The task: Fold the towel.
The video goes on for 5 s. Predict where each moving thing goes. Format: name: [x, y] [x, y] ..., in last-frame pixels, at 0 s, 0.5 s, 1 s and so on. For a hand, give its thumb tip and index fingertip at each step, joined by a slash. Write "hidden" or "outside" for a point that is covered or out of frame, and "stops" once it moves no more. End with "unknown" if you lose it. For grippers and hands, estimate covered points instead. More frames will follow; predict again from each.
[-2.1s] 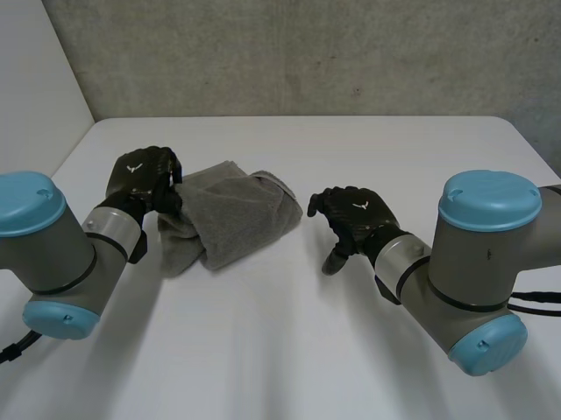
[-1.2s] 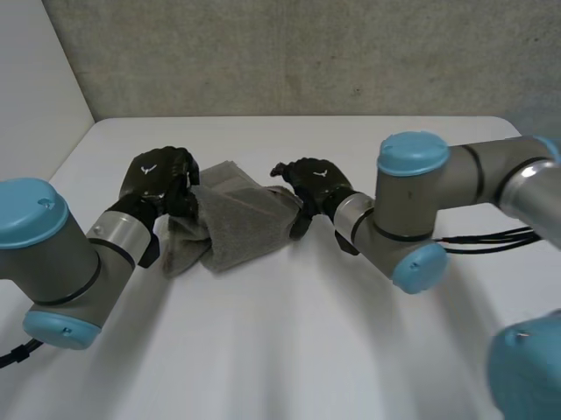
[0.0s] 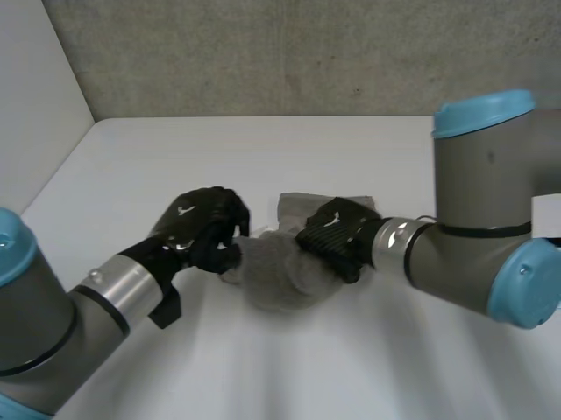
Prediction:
gray towel: [295, 251] [297, 285] [297, 292] [298, 292] [297, 292] [287, 292] [300, 230] [333, 153] [339, 189] [309, 236] [304, 258]
left hand: [237, 257]/[245, 235] [210, 238]/[223, 155] [273, 280]/[295, 209] [303, 298]/[325, 255] [291, 289]/[309, 267] [265, 271]/[282, 248] [259, 264]/[272, 245] outside [210, 162]/[212, 120] [254, 260]/[258, 196] [271, 260]/[281, 222]
right hand: [337, 273]/[300, 244] [391, 239]/[347, 176] [406, 293]/[360, 225] [409, 334]/[362, 269] [404, 345]/[363, 290] [372, 326]/[354, 298] [366, 202]/[349, 177] [371, 58]/[354, 34] [338, 107]/[314, 79] [347, 182]/[318, 153] [371, 268]/[340, 238]

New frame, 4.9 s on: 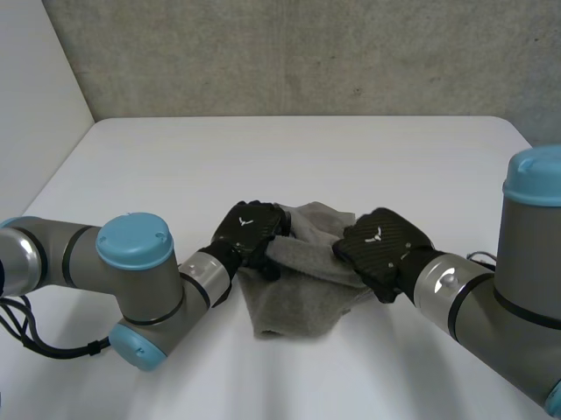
gray towel: [305, 270] [300, 214] [295, 158] [284, 164] [269, 210] [273, 239] [273, 249] [273, 250] [276, 250] [280, 249] [280, 247]
left hand: [274, 276]/[285, 236] [255, 198]/[265, 166] [236, 121]/[245, 96] [219, 155]/[229, 134] [203, 263]/[216, 245] [197, 285]/[216, 244] [182, 239]/[219, 166] [201, 253]/[235, 201] [203, 260]/[232, 224] [198, 261]/[223, 236] [189, 258]/[212, 235]
right hand: [370, 285]/[337, 255] [376, 197]/[348, 168] [383, 110]/[358, 80] [375, 140]/[350, 113] [356, 249]/[329, 226] [377, 301]/[322, 246] [370, 238]/[313, 186] [348, 220]/[317, 197] [356, 216]/[332, 197] [371, 211]/[349, 190] [380, 199]/[358, 179]

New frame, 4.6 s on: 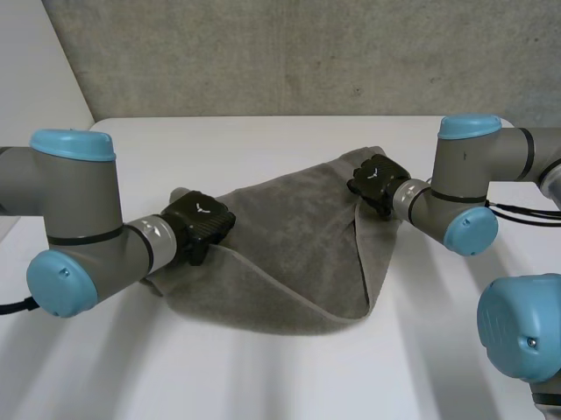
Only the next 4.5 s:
gray towel: [280, 249] [280, 247] [279, 245] [285, 231] [304, 264] [282, 48] [267, 150] [279, 174] [291, 197] [303, 220]
left hand: [197, 261]/[221, 238] [187, 257]/[209, 235] [176, 253]/[198, 231] [142, 217]/[157, 200] [128, 245]/[143, 230] outside [153, 136]/[159, 121] [135, 159]/[140, 144] [116, 181]/[122, 167] [97, 204]/[103, 190]
right hand: [374, 210]/[352, 188] [381, 197]/[359, 176] [388, 184]/[366, 165] [449, 172]/[427, 155] [472, 258]/[447, 247] outside [394, 134]/[379, 111] [434, 171]/[415, 152] [473, 207]/[452, 193] [512, 244]/[489, 234]

